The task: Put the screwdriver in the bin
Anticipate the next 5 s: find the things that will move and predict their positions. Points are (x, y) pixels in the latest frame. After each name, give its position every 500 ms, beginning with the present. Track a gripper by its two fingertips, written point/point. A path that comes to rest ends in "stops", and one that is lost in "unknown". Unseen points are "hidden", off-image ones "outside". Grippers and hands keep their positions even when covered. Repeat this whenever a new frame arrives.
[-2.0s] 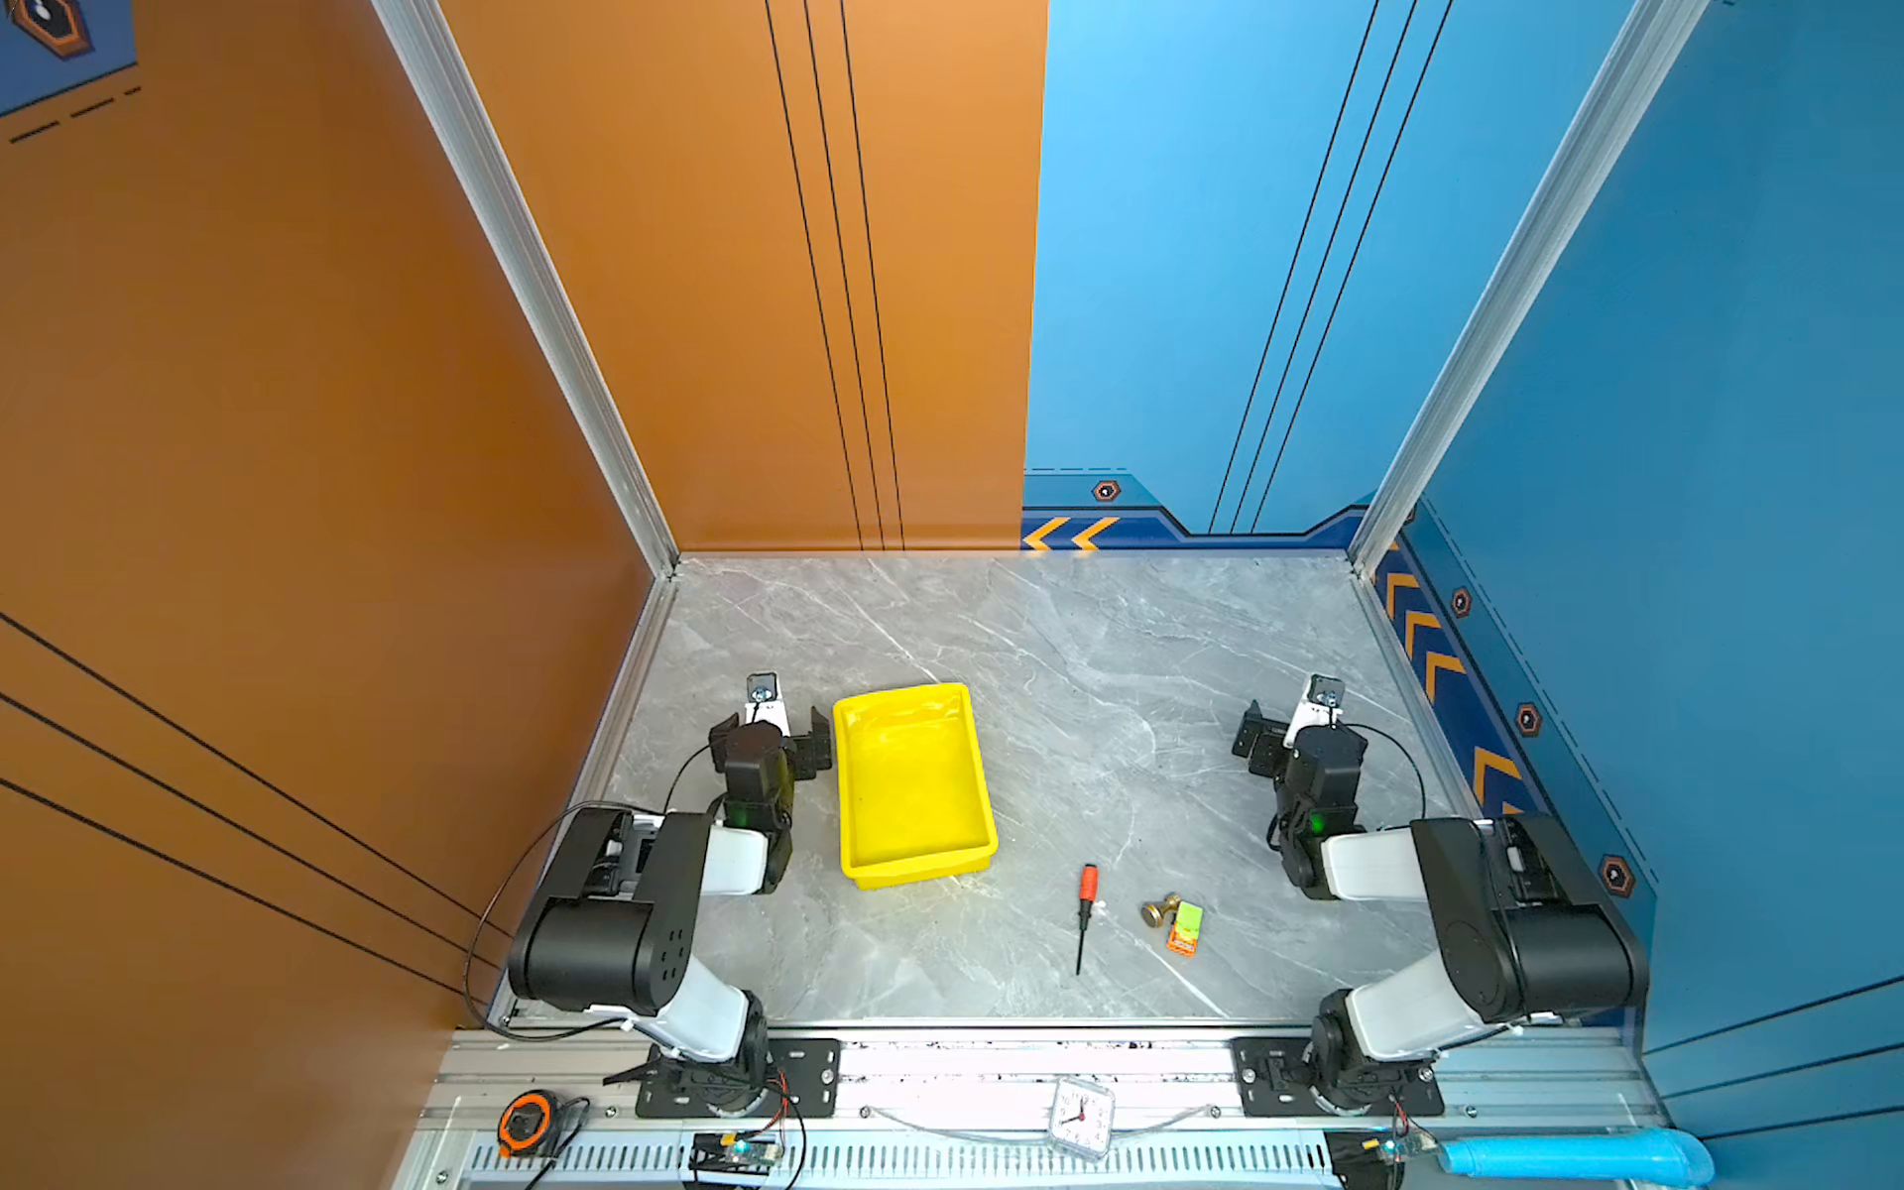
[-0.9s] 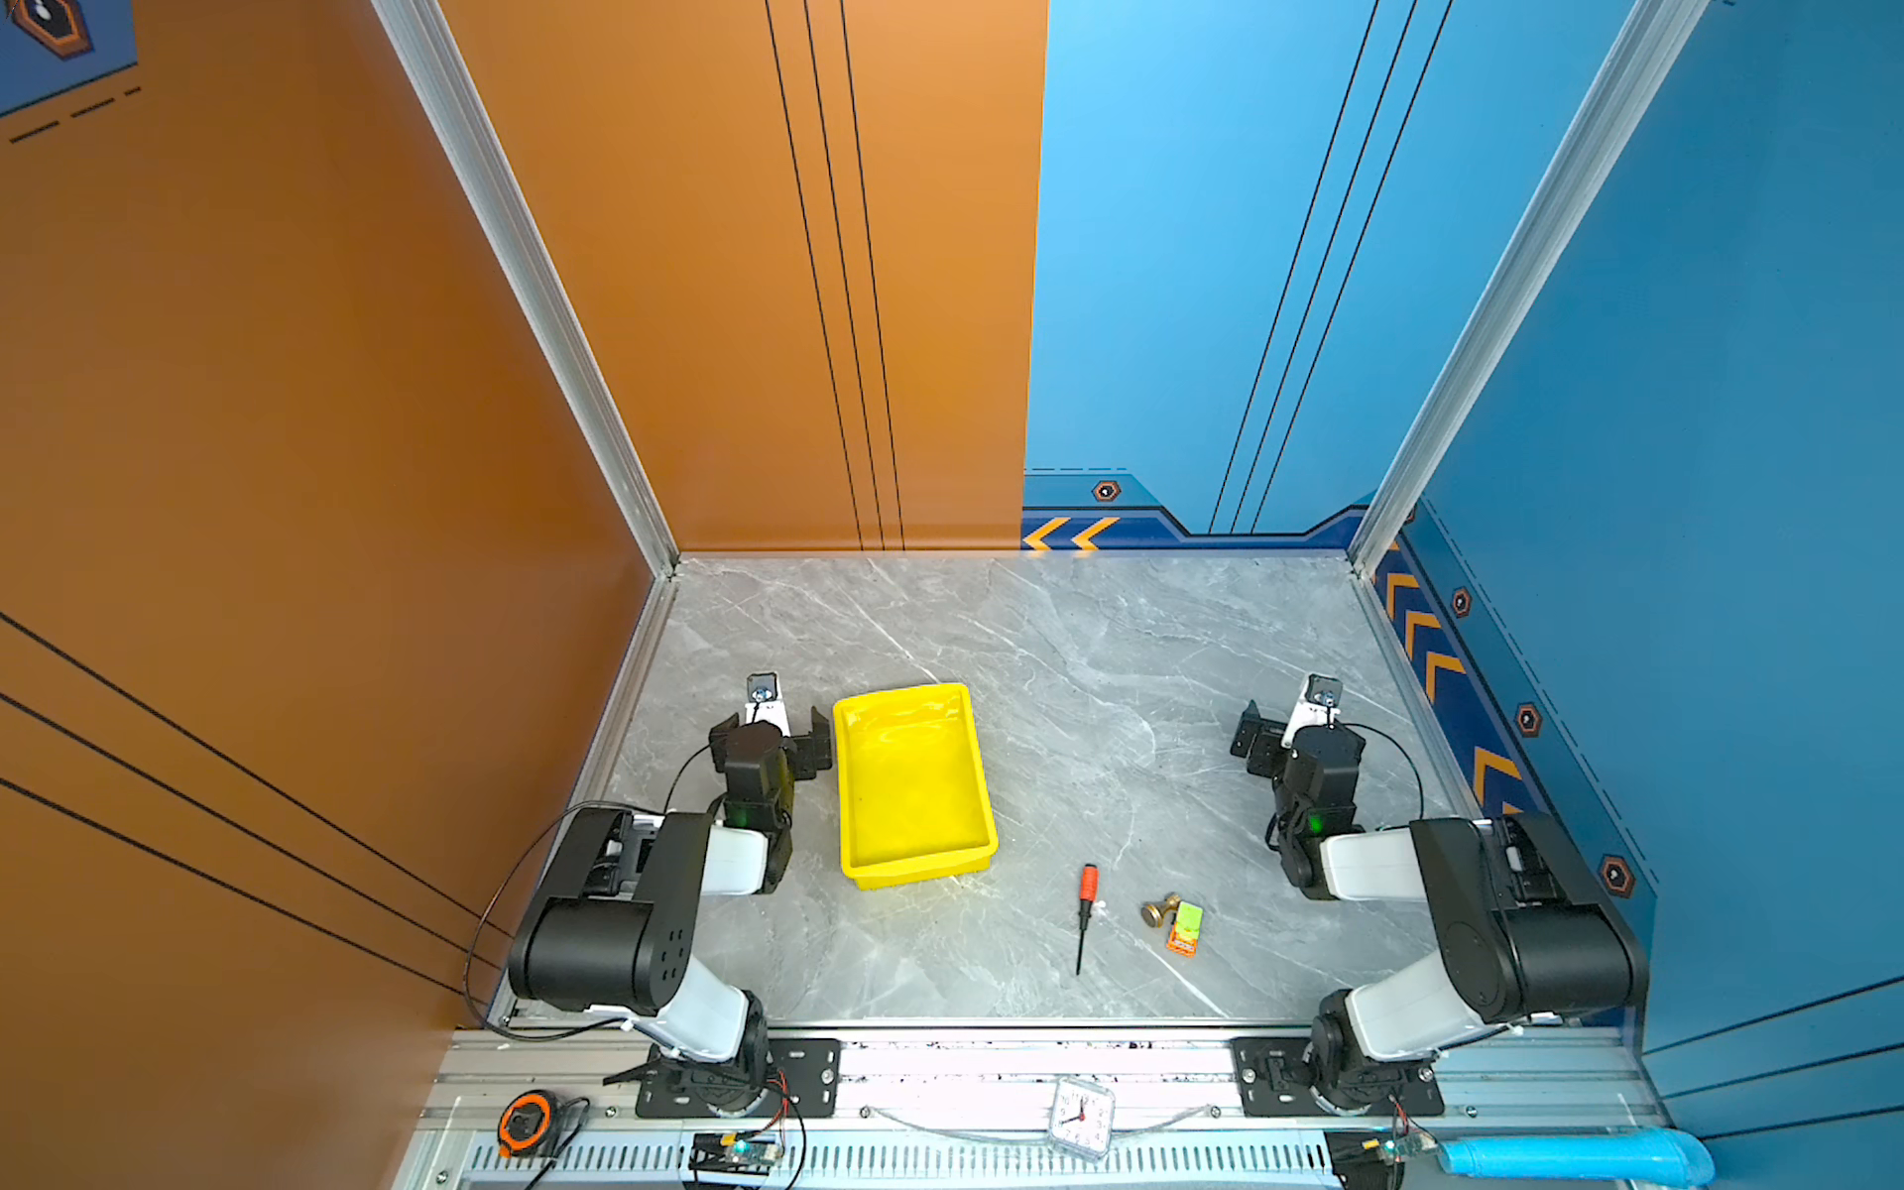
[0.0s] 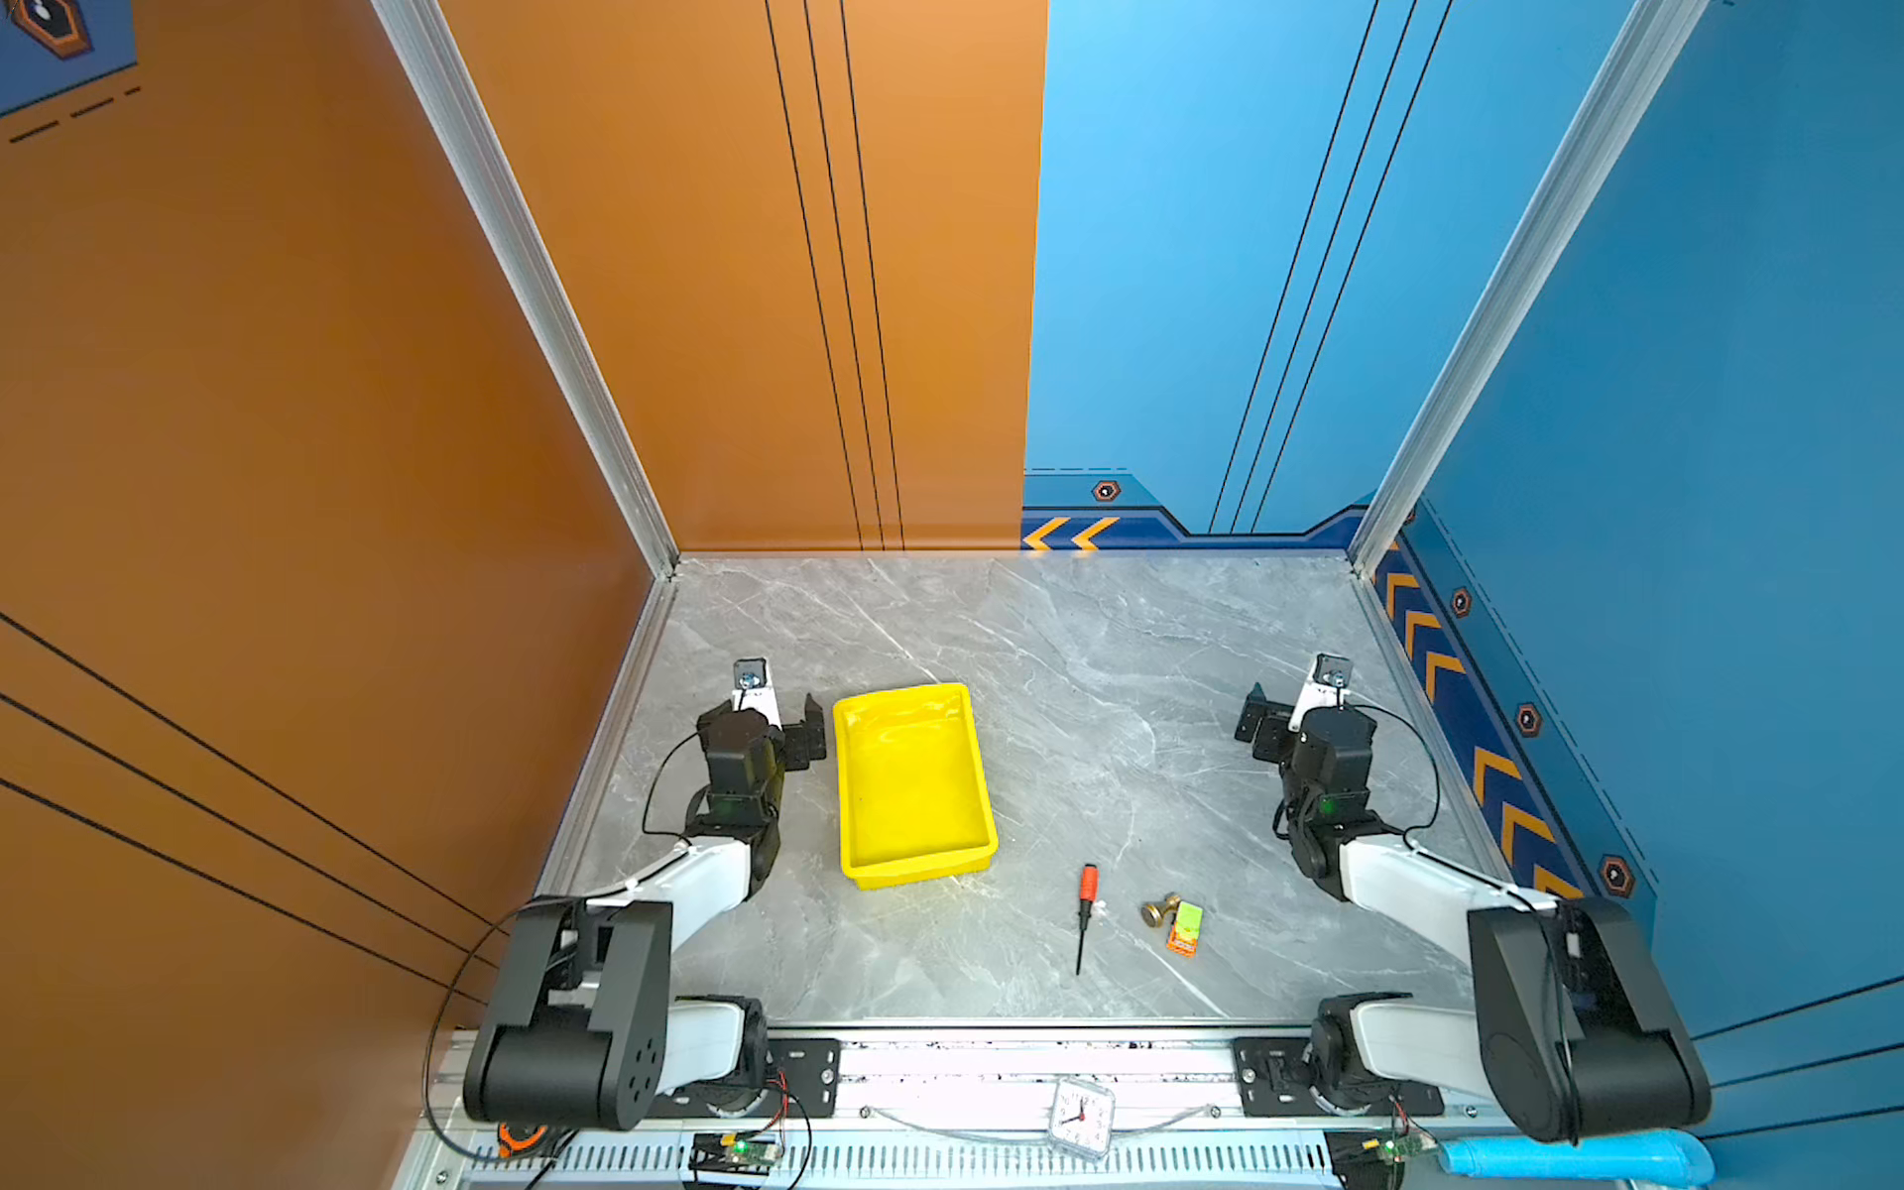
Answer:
orange-handled screwdriver: (1083, 913) (1083, 913) (1083, 913) (1083, 913) (1083, 913) (1083, 913) (1086, 913) (1035, 833) (974, 792) (925, 762) (924, 776)
left gripper: (732, 699)/(809, 693) (790, 750)/(838, 720) (848, 801)/(866, 748) (872, 824)/(877, 762) (872, 829)/(875, 767) (872, 830)/(875, 768) (872, 830)/(875, 768) (860, 818)/(863, 756) (856, 816)/(853, 754) stops
right gripper: (1255, 684)/(1330, 693) (1184, 754)/(1231, 733) (1112, 823)/(1131, 773) (1074, 863)/(1099, 818) (1059, 883)/(1110, 868) (1062, 895)/(1110, 887) (1074, 892)/(1095, 889) (1023, 812)/(1044, 809) (960, 772)/(983, 769) (910, 744)/(934, 741) (909, 759)/(933, 756)

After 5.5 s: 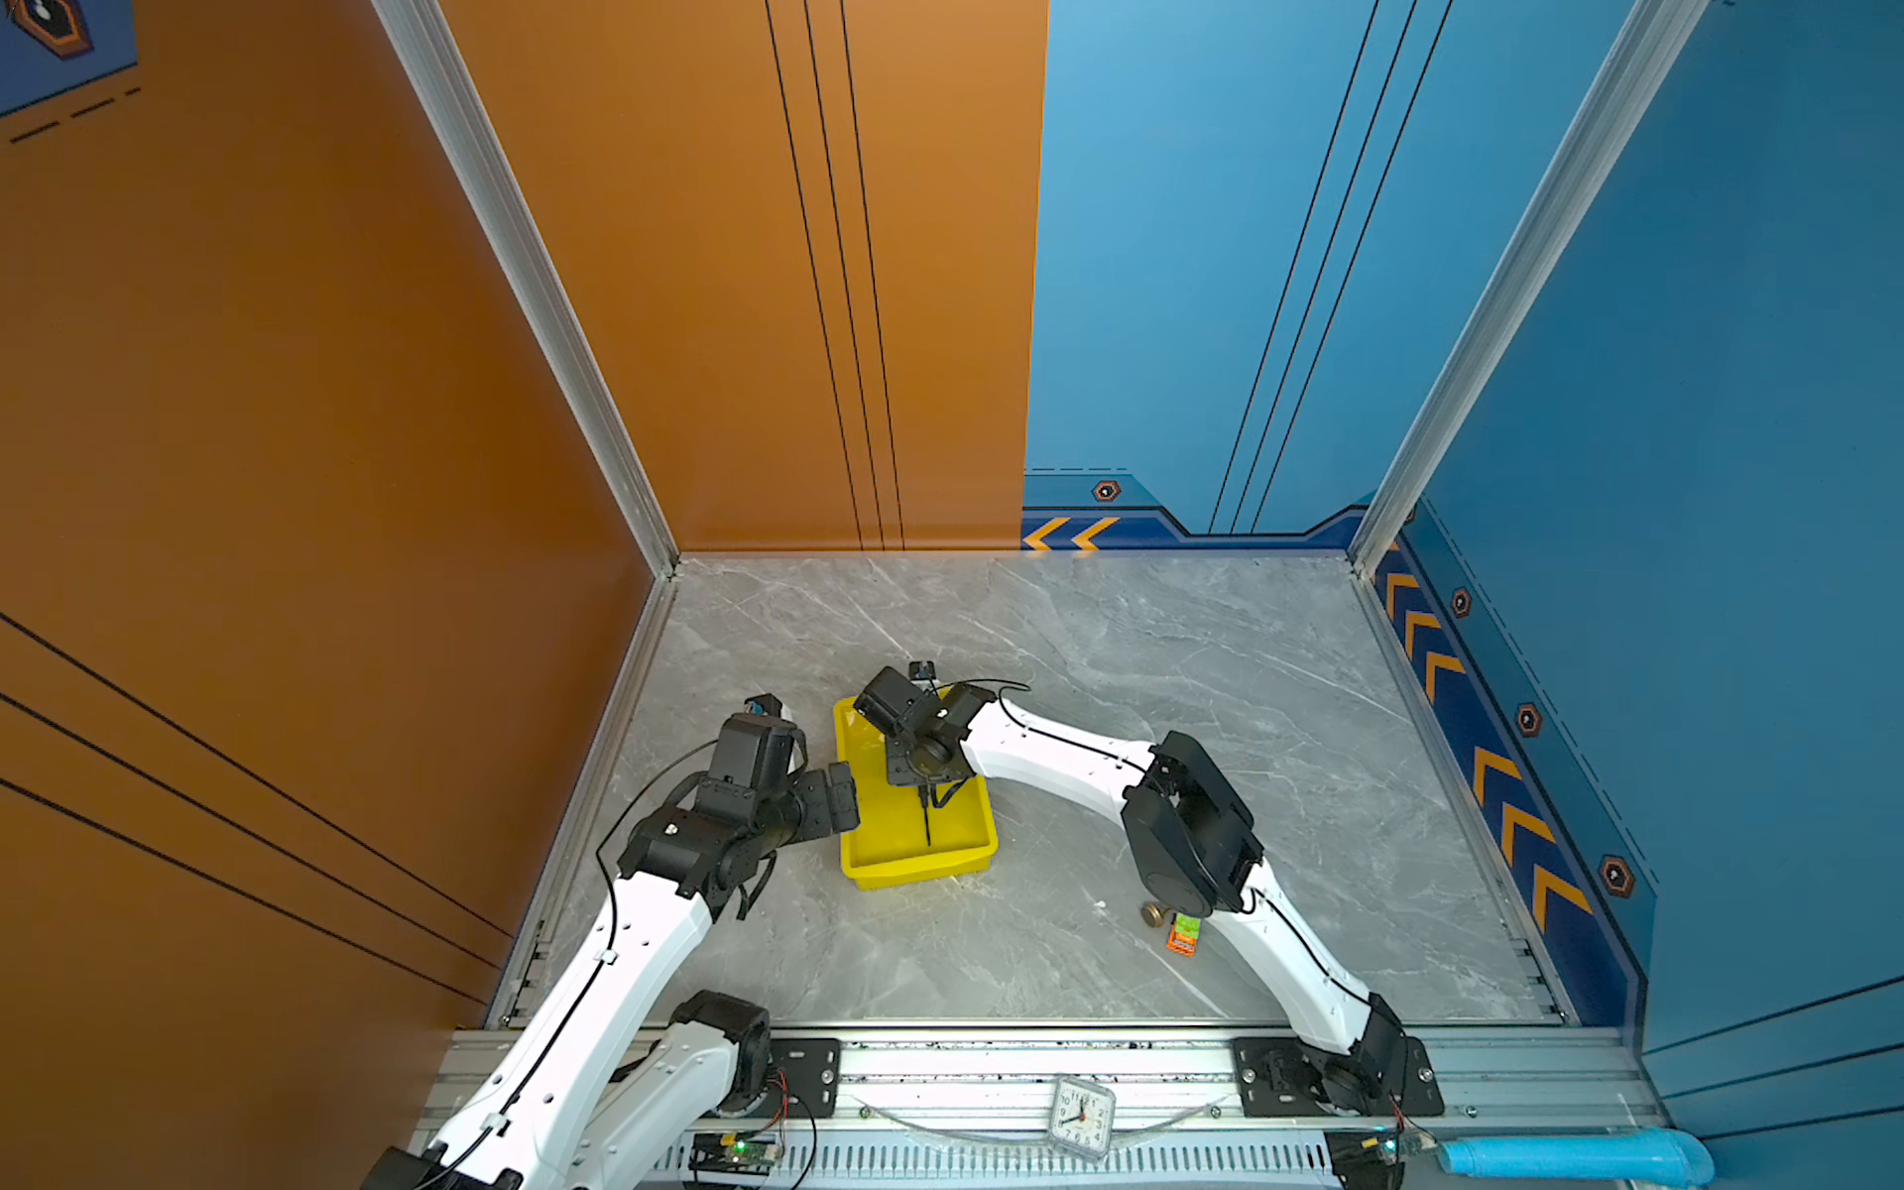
left gripper: (854, 824)/(845, 762) (851, 823)/(842, 761) (851, 821)/(842, 759) (842, 819)/(838, 757) (800, 806)/(819, 748) (750, 779)/(803, 753) (727, 750)/(803, 738) (736, 725)/(813, 720) (747, 722)/(818, 719) stops
right gripper: (907, 773)/(931, 771) (906, 777)/(933, 773) (897, 778)/(941, 772) (908, 769)/(958, 762) (987, 748)/(1032, 732) (1160, 734)/(1213, 726) (1294, 740)/(1360, 756) (1271, 735)/(1342, 749) (1239, 713)/(1310, 725) stops

